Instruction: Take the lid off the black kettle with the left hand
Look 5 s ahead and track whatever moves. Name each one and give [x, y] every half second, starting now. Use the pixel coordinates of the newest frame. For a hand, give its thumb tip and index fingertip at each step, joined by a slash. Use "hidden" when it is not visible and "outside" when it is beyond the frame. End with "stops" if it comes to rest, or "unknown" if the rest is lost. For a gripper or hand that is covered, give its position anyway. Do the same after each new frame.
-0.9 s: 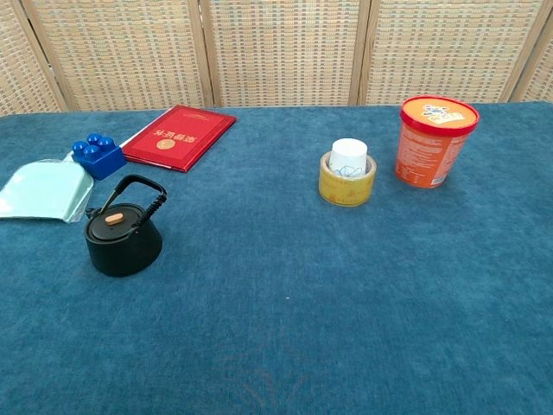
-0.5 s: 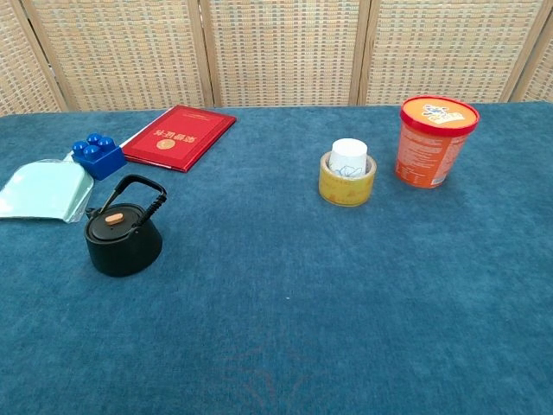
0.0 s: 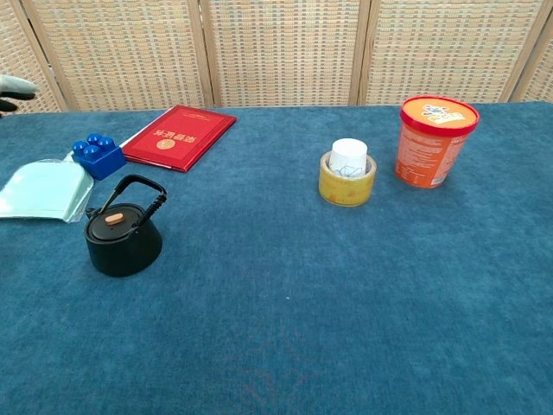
black kettle: [124, 236] [124, 236] [124, 237] [128, 250] [125, 260] stops
black kettle lid with wooden knob: [115, 223] [115, 223] [115, 224] [118, 237] [116, 246] [116, 246] [116, 246] [116, 246] [117, 246] [104, 222] [63, 226]
black and silver robot hand: [0, 117]/[36, 89] [82, 147]/[140, 132] [114, 158]/[172, 143] [134, 176]/[194, 159] [135, 202]/[186, 172] [101, 225]/[133, 194] [96, 241]/[118, 220] [105, 248]/[120, 233] [113, 247]/[124, 238] [100, 221]/[109, 211] [61, 224]/[68, 215]

